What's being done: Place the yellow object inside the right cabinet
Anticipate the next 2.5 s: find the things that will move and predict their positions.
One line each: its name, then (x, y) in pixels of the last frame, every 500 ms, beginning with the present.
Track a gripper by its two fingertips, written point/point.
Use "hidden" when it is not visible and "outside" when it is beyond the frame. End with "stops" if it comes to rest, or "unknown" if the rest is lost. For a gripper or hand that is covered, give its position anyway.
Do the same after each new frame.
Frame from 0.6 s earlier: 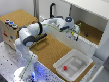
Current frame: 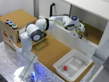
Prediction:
gripper: (79, 30)/(76, 29) (80, 31)/(77, 30) (80, 30)/(74, 27) (78, 30)/(73, 27) stops

